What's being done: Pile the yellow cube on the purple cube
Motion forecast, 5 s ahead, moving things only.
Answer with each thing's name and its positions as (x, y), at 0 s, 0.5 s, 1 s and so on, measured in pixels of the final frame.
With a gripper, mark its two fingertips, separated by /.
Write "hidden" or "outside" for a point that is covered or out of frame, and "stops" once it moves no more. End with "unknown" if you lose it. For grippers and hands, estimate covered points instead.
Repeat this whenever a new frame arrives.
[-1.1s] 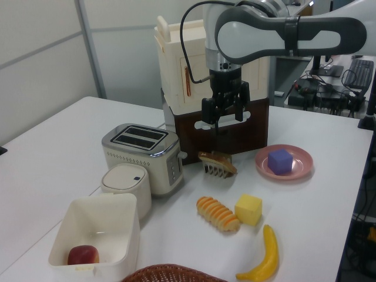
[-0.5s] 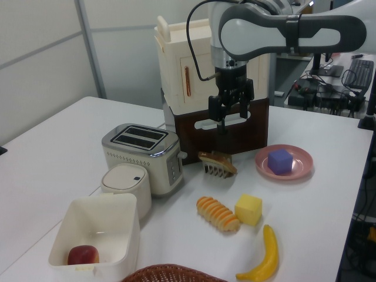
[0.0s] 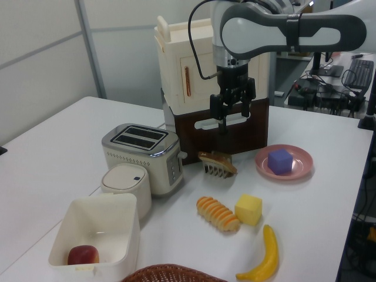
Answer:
yellow cube: (248, 210) (248, 210) (248, 210) (248, 210) (248, 210) (248, 210) (249, 209) (249, 207) (248, 201) (262, 156) (276, 137)
gripper: (244, 116)/(223, 129) (245, 116)/(224, 129) (244, 121)/(223, 134) (254, 158)/(235, 172) (264, 173)/(245, 189) (267, 193)/(250, 210) (265, 193)/(249, 212) (262, 194)/(249, 211) (259, 196)/(250, 208) (273, 146)/(261, 154) (289, 130)/(275, 135)

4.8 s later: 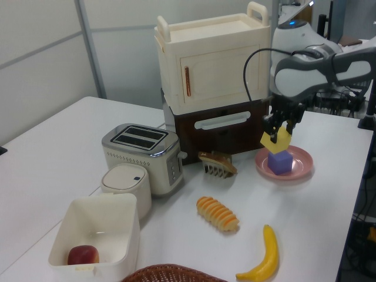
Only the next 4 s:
yellow cube: (276, 140) (274, 132) (279, 137) (280, 145) (280, 146) stops
gripper: (288, 135)/(274, 141) (285, 128)/(271, 132) (291, 135)/(276, 138) (291, 142)/(277, 146) (291, 144)/(278, 147) (297, 142)/(273, 148) (292, 139)/(268, 144) (268, 116)/(242, 121) (224, 116)/(201, 129)

